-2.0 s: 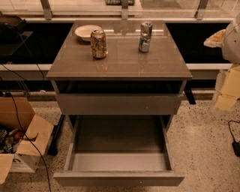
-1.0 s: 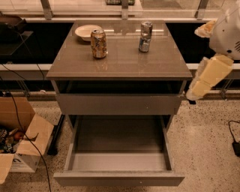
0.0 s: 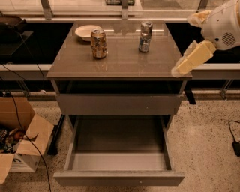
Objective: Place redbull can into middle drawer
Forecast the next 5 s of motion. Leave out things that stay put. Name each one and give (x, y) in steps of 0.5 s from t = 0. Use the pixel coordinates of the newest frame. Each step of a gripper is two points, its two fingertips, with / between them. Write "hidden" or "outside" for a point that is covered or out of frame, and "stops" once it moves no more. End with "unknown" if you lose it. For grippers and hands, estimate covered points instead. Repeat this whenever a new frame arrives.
silver and blue Red Bull can: (145, 37) (145, 37) (145, 37) (145, 37) (145, 37) (145, 37) (145, 37) (145, 37) (143, 36) (141, 34) (140, 31)
robot gripper with yellow fingers: (174, 73)/(187, 20) (163, 71)/(184, 23) (157, 67)/(181, 26) (154, 62)/(179, 27) (151, 57)/(177, 29) (147, 54)/(171, 30) (143, 52)/(164, 30) (137, 50)/(153, 30) (134, 44)/(144, 31) (136, 38)/(141, 30) (135, 34)/(138, 27)

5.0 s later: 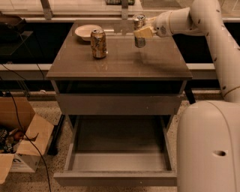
silver and blue Red Bull can: (140, 31) (136, 33) (138, 34) (134, 51) (128, 77) (132, 96) (137, 112) (140, 122) (144, 128) (142, 131) (140, 135)
robot gripper with yellow fingers: (135, 34)/(138, 27) (131, 36)/(135, 29) (132, 38)/(136, 30) (127, 55)/(132, 46) (120, 81)/(126, 71) (124, 100)/(129, 91) (130, 115)/(135, 107) (133, 123)/(139, 117) (138, 128)/(145, 123) (136, 132)/(143, 127) (134, 135)/(141, 130)

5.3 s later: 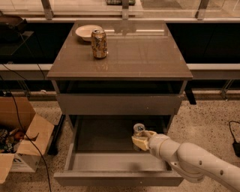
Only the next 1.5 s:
silver and blue Red Bull can: (138, 137) (134, 144) (132, 149) (132, 147)
robot gripper with yellow fingers: (132, 138)/(140, 133) (129, 145)/(136, 140) (126, 150)/(133, 144) (127, 148)/(134, 143)

